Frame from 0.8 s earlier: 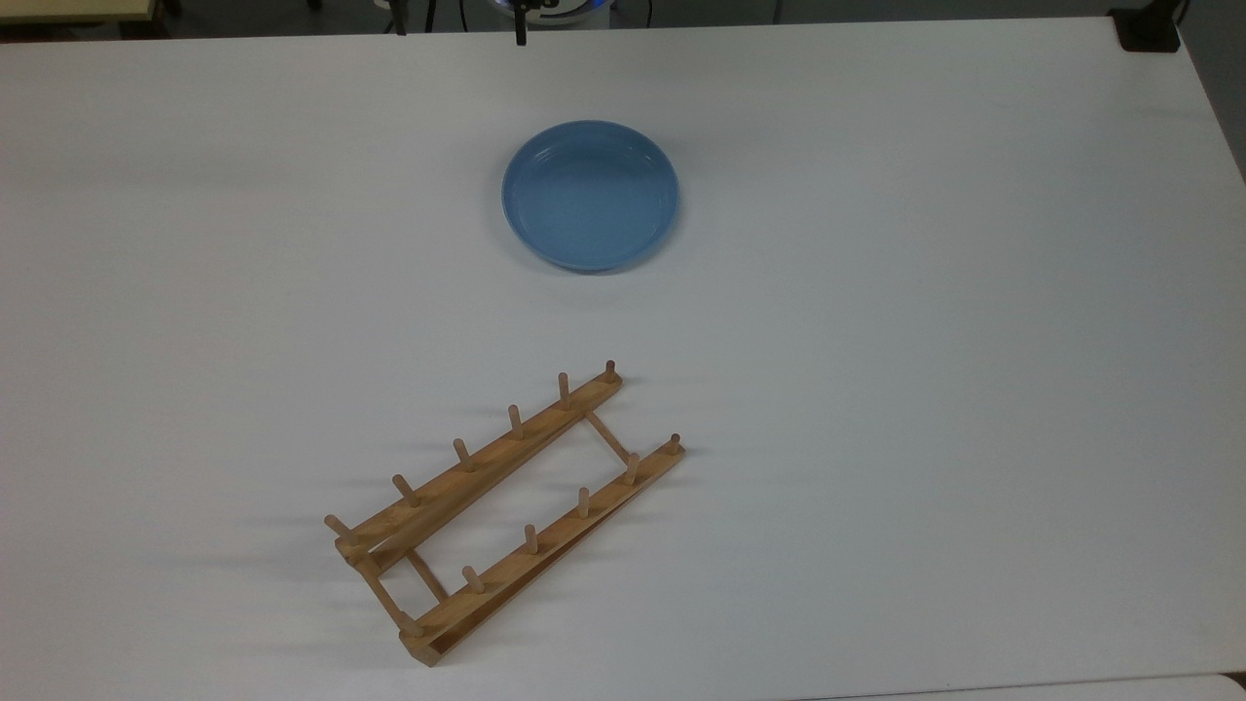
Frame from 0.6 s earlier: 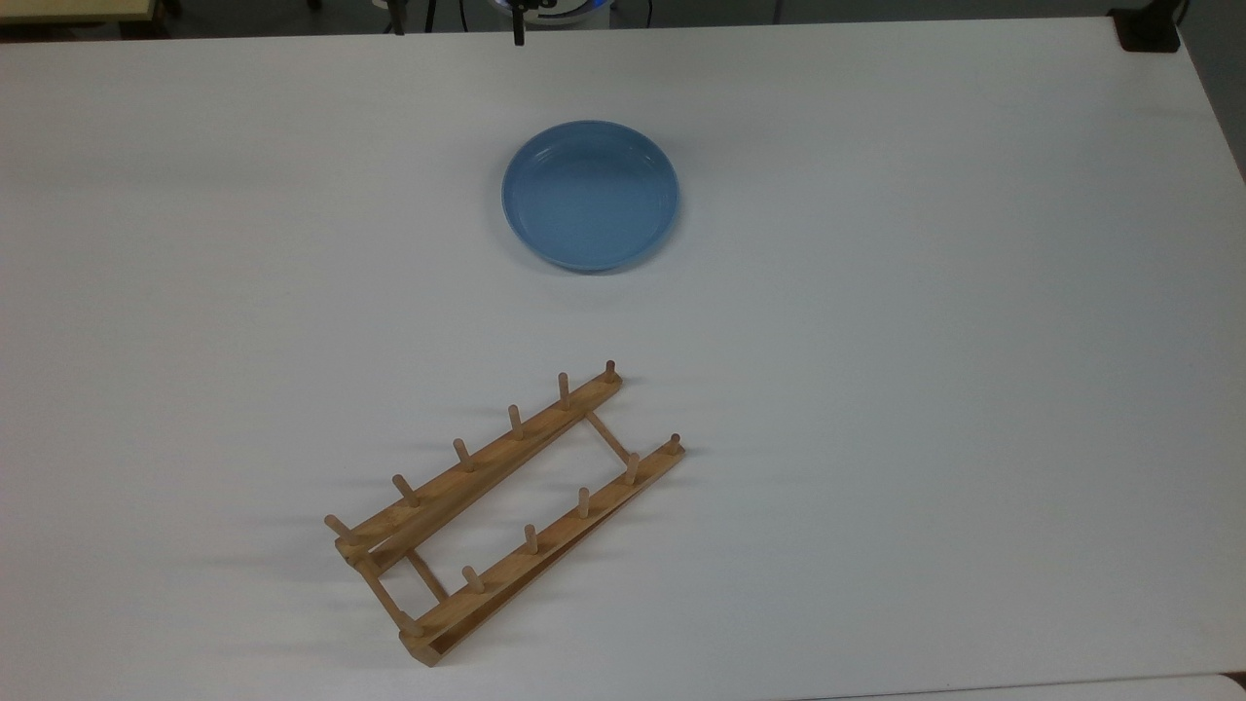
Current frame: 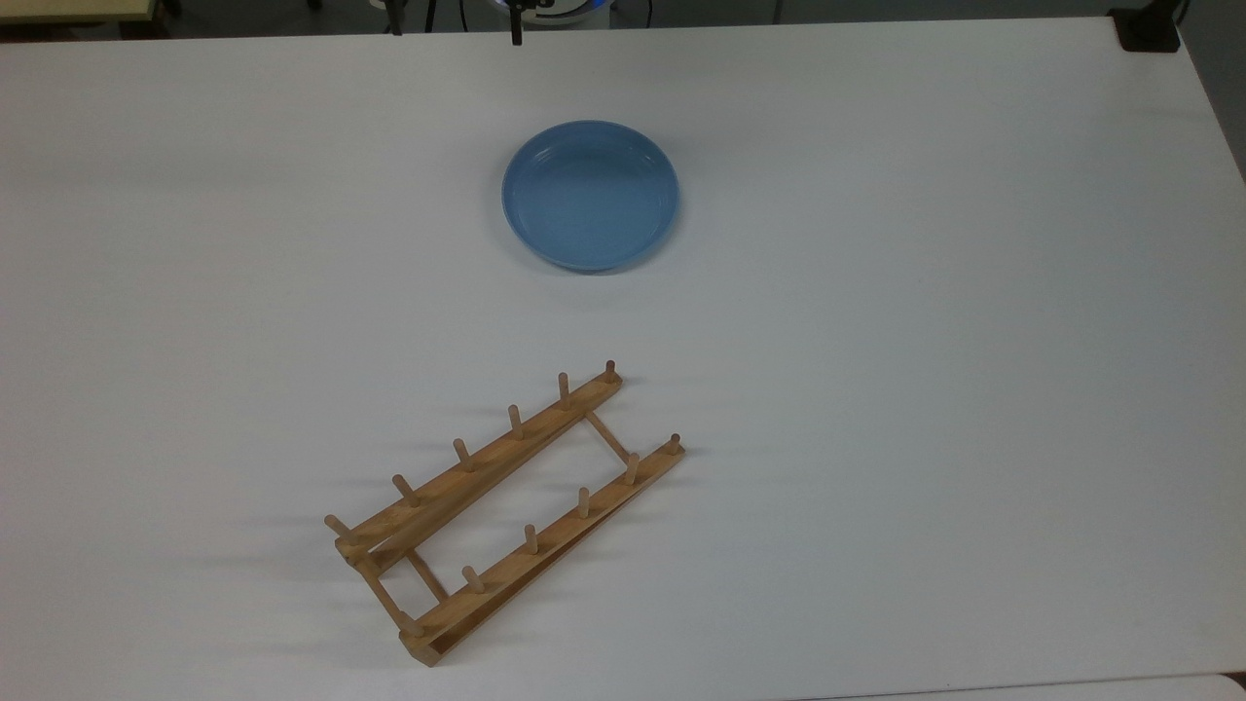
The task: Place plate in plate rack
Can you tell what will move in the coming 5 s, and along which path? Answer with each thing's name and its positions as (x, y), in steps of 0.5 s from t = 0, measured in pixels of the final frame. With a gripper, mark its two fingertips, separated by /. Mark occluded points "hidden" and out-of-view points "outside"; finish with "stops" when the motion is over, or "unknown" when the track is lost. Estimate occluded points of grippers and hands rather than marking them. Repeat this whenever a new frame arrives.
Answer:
blue plate: (590, 195) (590, 195) (590, 195) (590, 195) (583, 184) (581, 198) (585, 232) (559, 304) (488, 396) (501, 437) (500, 448)
black two-finger gripper: (397, 33)/(516, 43) (430, 122)/(523, 107) (457, 192)/(531, 161) (469, 208)/(542, 188) (490, 196)/(517, 188) (489, 209)/(501, 206) (473, 225)/(487, 224) (431, 256)/(447, 256) (367, 313)/(384, 317) (390, 353)/(410, 354) (399, 369)/(418, 369)

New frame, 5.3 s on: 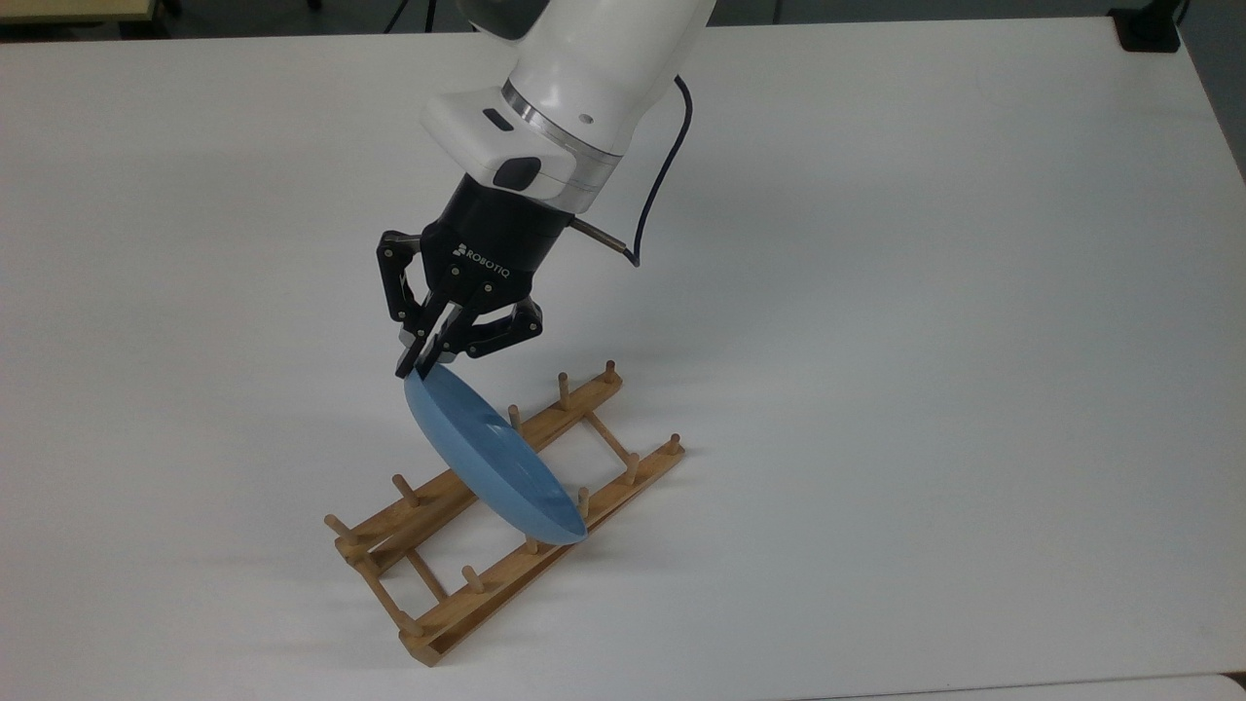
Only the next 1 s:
black two-finger gripper: (401, 376)/(421, 376) (375, 349)/(459, 392) (440, 319)/(553, 375)

